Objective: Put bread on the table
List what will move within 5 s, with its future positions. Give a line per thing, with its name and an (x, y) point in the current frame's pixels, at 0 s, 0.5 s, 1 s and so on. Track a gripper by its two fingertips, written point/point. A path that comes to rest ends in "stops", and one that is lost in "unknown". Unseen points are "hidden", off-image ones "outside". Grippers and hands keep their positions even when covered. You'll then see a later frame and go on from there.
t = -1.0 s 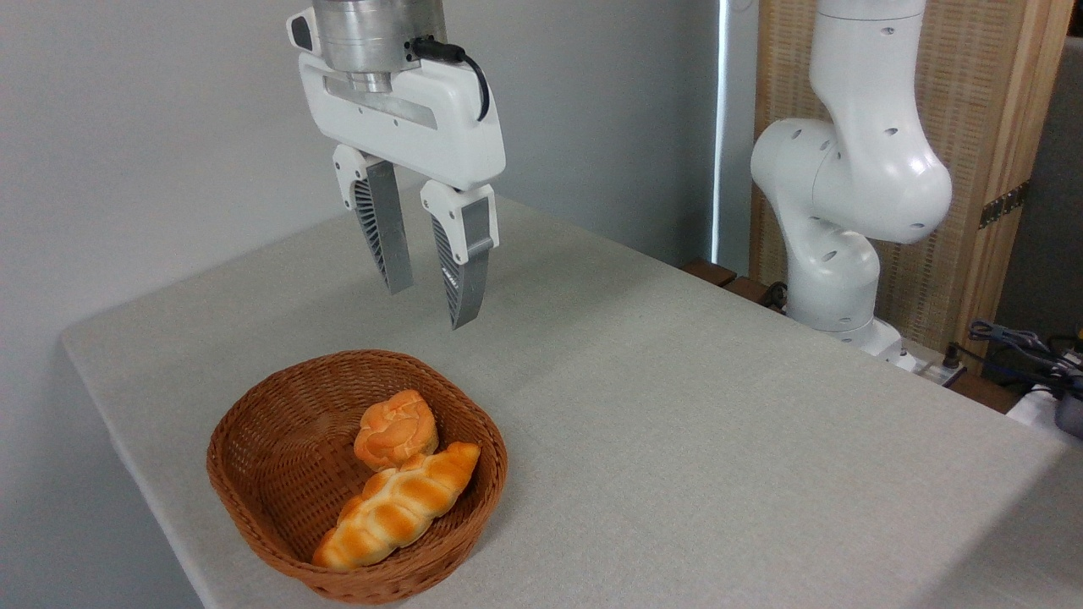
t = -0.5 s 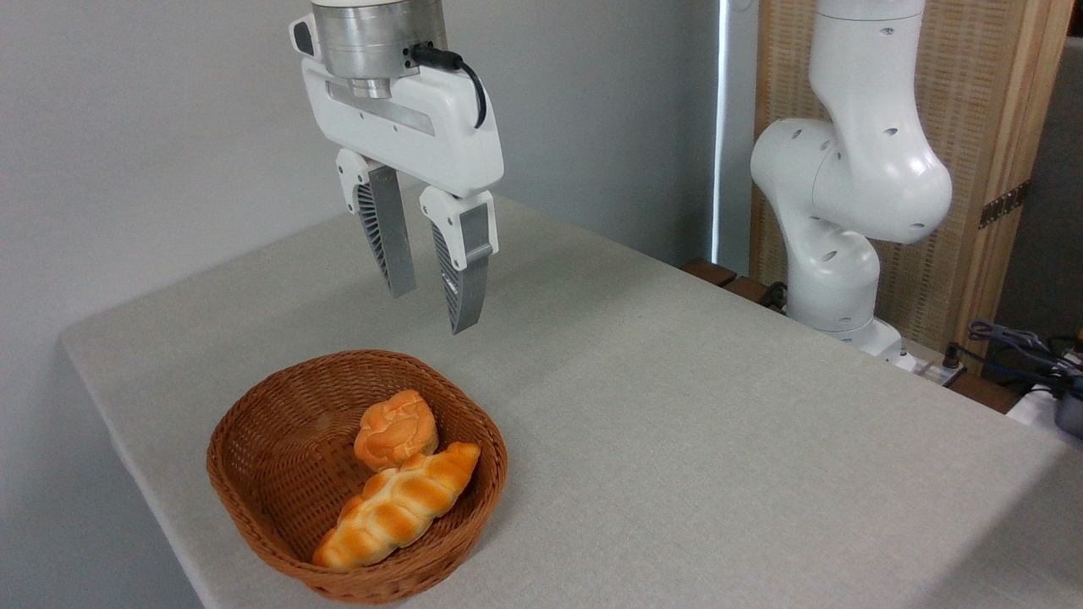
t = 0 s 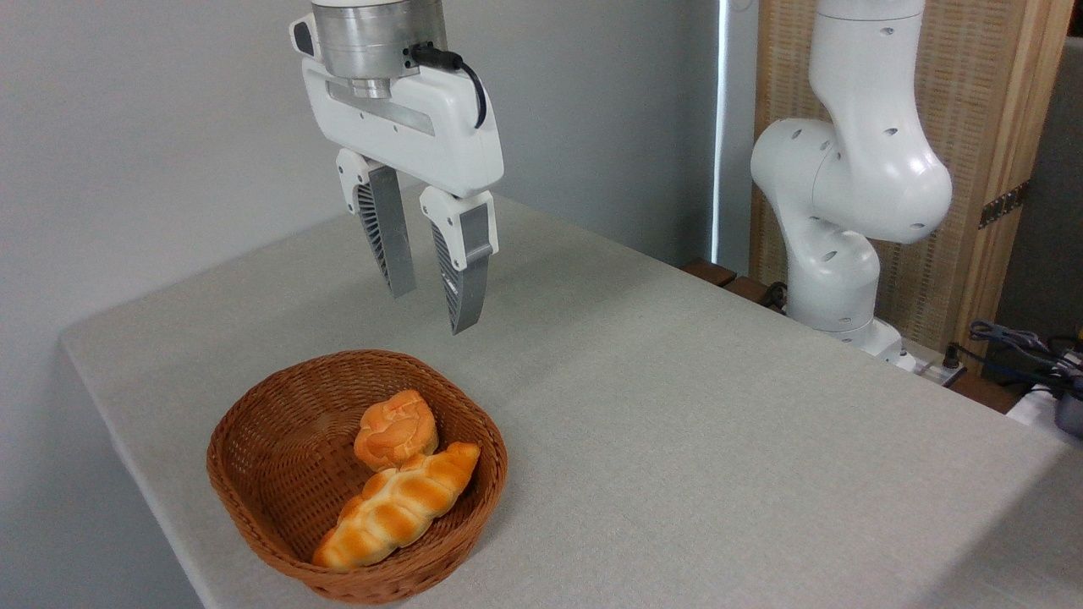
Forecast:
round orange bread roll: (396, 431) (396, 431) (396, 431) (396, 431) (396, 431) (393, 431) (389, 433) (387, 432) (385, 430) (377, 378) (439, 325)
robot gripper: (403, 293)/(464, 328) (386, 315)/(445, 355) (361, 347)/(412, 390) (361, 372)/(408, 416) (367, 396)/(413, 440) (372, 411)/(415, 452) (371, 411)/(404, 450) (370, 411)/(400, 444) (369, 411)/(395, 438) (362, 357)/(388, 382) (423, 305)/(448, 328)

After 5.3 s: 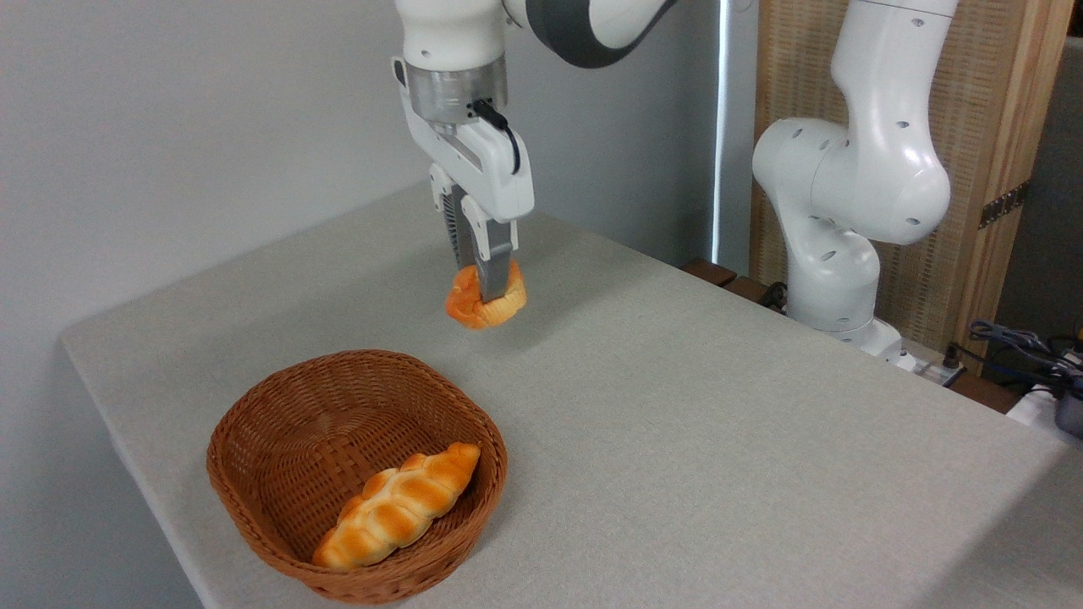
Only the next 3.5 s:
round orange bread roll: (486, 294) (499, 324) (502, 333) (530, 359) (536, 365) stops
robot gripper: (470, 276)/(494, 298) (483, 305)/(506, 330) (486, 313)/(510, 342) (482, 309)/(515, 347) (449, 269)/(491, 310) (413, 233)/(462, 274) (392, 247)/(447, 284) (391, 261)/(447, 298)

